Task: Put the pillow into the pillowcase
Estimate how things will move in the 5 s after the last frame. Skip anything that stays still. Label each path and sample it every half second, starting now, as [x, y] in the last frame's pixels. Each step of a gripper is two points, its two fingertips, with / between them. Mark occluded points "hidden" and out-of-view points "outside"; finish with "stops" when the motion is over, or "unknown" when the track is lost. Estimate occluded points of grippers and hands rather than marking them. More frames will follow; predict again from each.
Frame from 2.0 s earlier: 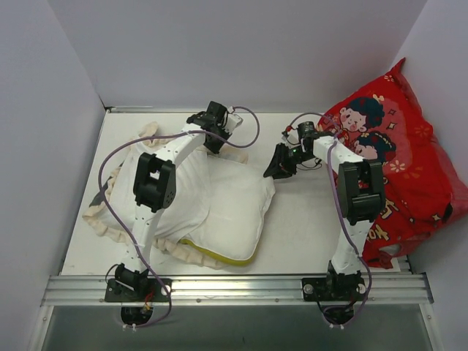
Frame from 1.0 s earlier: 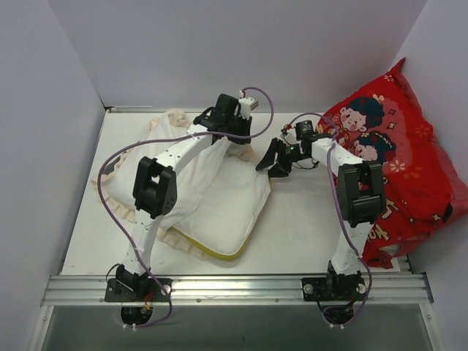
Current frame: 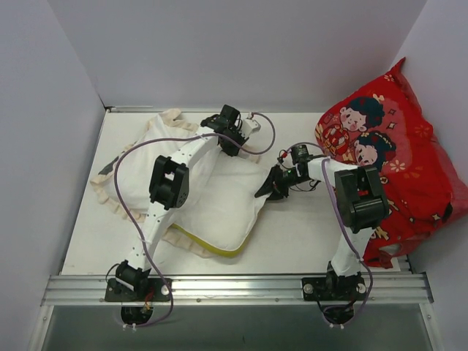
white pillow with yellow side band: [189, 186] [211, 168] [216, 159] [200, 164] [208, 157] [215, 156] [223, 155] [223, 152] [221, 153] [223, 154] [224, 169]
white pillowcase with cream ruffle: [173, 178] [200, 156] [202, 149] [191, 150] [195, 146] [203, 145] [211, 148] [212, 148] [210, 149] [209, 151] [211, 165]
robot's left gripper: [237, 156]/[237, 156] [274, 147]/[277, 148] [197, 107]/[213, 115] [139, 149]/[157, 158] [142, 169]/[154, 180] [215, 194]/[216, 208] [183, 152]/[194, 170] [166, 181]/[175, 201] [214, 210]/[207, 232] [230, 209]/[230, 209] [244, 236]/[243, 237]
robot's right gripper: [256, 196]/[258, 199] [267, 185]/[268, 188] [270, 162]/[291, 168] [234, 206]/[250, 185] [266, 183]/[286, 173] [276, 172]/[299, 161] [259, 193]/[276, 175] [249, 195]/[250, 193] [242, 187]/[244, 185] [243, 186]/[245, 184] [227, 216]/[229, 215]

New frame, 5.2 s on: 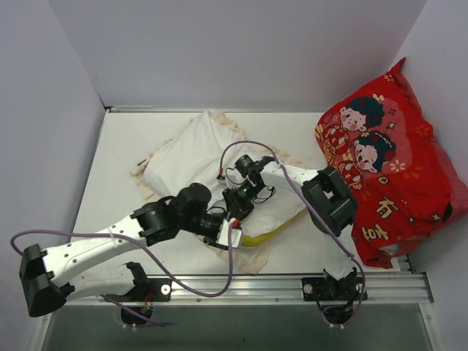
white pillow with yellow side band: [224, 180] [227, 186] [227, 186] [227, 186] [227, 182] [229, 176] [231, 178] [227, 183] [221, 199] [223, 208] [206, 195]
white pillowcase with cream ruffle: [213, 174] [213, 178] [213, 178] [213, 178] [216, 175] [221, 169] [221, 172] [215, 179] [208, 197] [208, 208] [196, 194]
robot's left gripper: [242, 229]/[238, 243] [213, 183]/[221, 197] [225, 177]/[233, 188] [247, 158]/[254, 169] [265, 162]/[265, 162] [283, 173]/[283, 173] [271, 170]/[281, 181] [255, 115]/[266, 126] [236, 162]/[242, 169] [231, 151]/[243, 160] [254, 159]/[254, 159]
robot's right gripper: [229, 226]/[231, 226] [254, 197]/[264, 194] [288, 200]/[302, 207] [287, 202]/[297, 208] [288, 199]/[293, 202] [286, 181]/[290, 184] [296, 173]/[310, 179] [291, 170]/[304, 179] [285, 178]/[291, 181] [281, 176]/[293, 180] [264, 179]/[267, 181]

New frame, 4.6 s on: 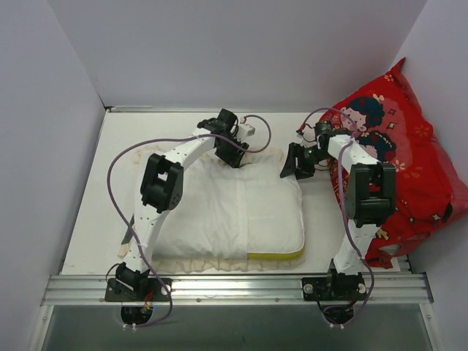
white pillow with yellow side band: [223, 208] [200, 190] [211, 183] [220, 178] [217, 173] [217, 167] [217, 165] [216, 163] [206, 163] [191, 160] [189, 159]
white pillowcase with cream ruffle: [208, 208] [192, 189] [201, 180] [208, 173] [208, 169] [210, 164] [211, 162] [209, 160] [202, 163] [193, 164] [192, 163]
robot's left gripper: [230, 163]/[238, 169] [262, 155]/[262, 155] [254, 148]/[267, 153] [234, 144]/[247, 155] [247, 159]/[247, 159] [279, 176]/[279, 176] [221, 156]/[231, 165] [212, 197]/[221, 211] [250, 196]/[250, 196] [235, 229]/[229, 252] [247, 212]/[244, 224]
robot's right gripper: [281, 177]/[290, 180] [260, 177]/[264, 179] [282, 170]/[291, 175] [284, 181]/[297, 192] [281, 189]/[285, 193] [273, 168]/[274, 170] [278, 169]/[293, 183] [265, 203]/[279, 214] [252, 181]/[253, 183] [246, 184]/[247, 186] [246, 185]/[247, 187]

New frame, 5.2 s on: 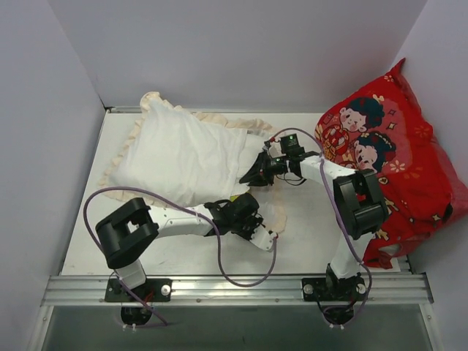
white pillow with yellow side band: [187, 159] [187, 171] [187, 176] [187, 176] [187, 176] [188, 174] [190, 169] [190, 169] [190, 168] [189, 165] [190, 162]
white pillowcase with cream ruffle: [192, 162] [194, 177] [196, 184] [196, 184] [196, 184] [197, 182] [197, 179] [199, 180] [199, 180] [200, 178] [206, 173]
robot's left gripper: [254, 226]/[254, 226] [278, 228]/[276, 233] [248, 148]/[256, 163] [249, 144]/[261, 155] [223, 123]/[236, 134] [246, 140]/[246, 140] [266, 142]/[266, 142] [248, 134]/[259, 148] [257, 161]/[265, 178] [247, 164]/[247, 164] [238, 153]/[249, 165]
robot's right gripper: [240, 182]/[242, 184] [237, 202]/[238, 203] [255, 203]/[266, 209] [273, 157]/[282, 163] [257, 165]/[261, 170] [256, 172]/[258, 174] [251, 173]/[253, 175] [288, 152]/[300, 161] [274, 167]/[291, 169] [292, 186]/[293, 186] [303, 162]/[305, 162]

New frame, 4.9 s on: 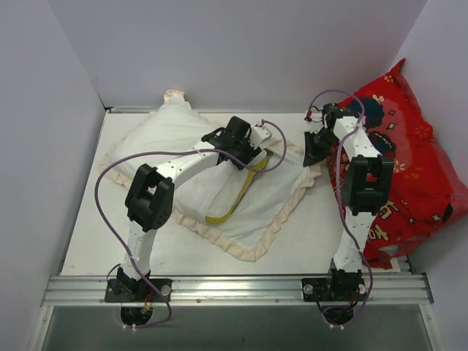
white pillow with yellow side band: [189, 162] [195, 162] [197, 175] [193, 172] [193, 170] [185, 183] [184, 183] [183, 183] [181, 179] stops
white pillowcase with cream ruffle: [205, 173] [212, 175] [216, 185] [211, 182] [209, 179] [198, 188] stops
robot's left gripper: [240, 154]/[246, 163] [186, 132]/[199, 140] [218, 179]/[228, 188] [248, 156]/[258, 163] [268, 169]/[268, 169] [251, 158]/[259, 162] [247, 168]/[258, 179] [241, 173]/[256, 186] [240, 173]/[240, 173] [248, 174]/[248, 174] [247, 172]/[247, 172]
robot's right gripper: [305, 166]/[307, 166] [289, 163]/[302, 165] [260, 176]/[266, 181] [261, 176]/[264, 178] [257, 172]/[259, 173] [246, 166]/[253, 172] [269, 183]/[276, 186] [279, 196]/[283, 198] [276, 195]/[283, 199] [253, 179]/[263, 183] [259, 190]/[261, 190]

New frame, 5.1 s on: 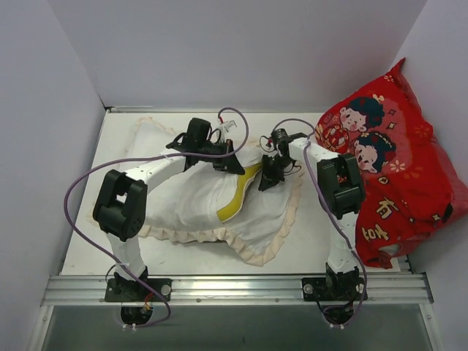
white pillow with yellow side band: [180, 179] [176, 184] [191, 179] [201, 183] [201, 182] stops
white pillowcase with cream ruffle: [197, 186] [192, 189] [202, 185] [209, 187] [209, 186] [206, 179] [207, 177] [208, 179] stops
robot's left gripper: [245, 172]/[245, 172] [235, 190]/[235, 190] [260, 166]/[263, 167] [244, 162]/[254, 174] [260, 201]/[263, 220] [252, 200]/[252, 200] [256, 194]/[261, 198] [244, 181]/[252, 187] [269, 189]/[272, 192] [249, 193]/[249, 193] [232, 208]/[232, 208]
robot's right gripper: [261, 189]/[262, 190] [273, 165]/[274, 166] [255, 174]/[255, 174] [283, 170]/[293, 177] [274, 204]/[284, 210] [273, 202]/[275, 203] [268, 188]/[269, 189] [280, 188]/[290, 195] [295, 195]/[305, 199] [294, 204]/[306, 210] [292, 214]/[294, 214]

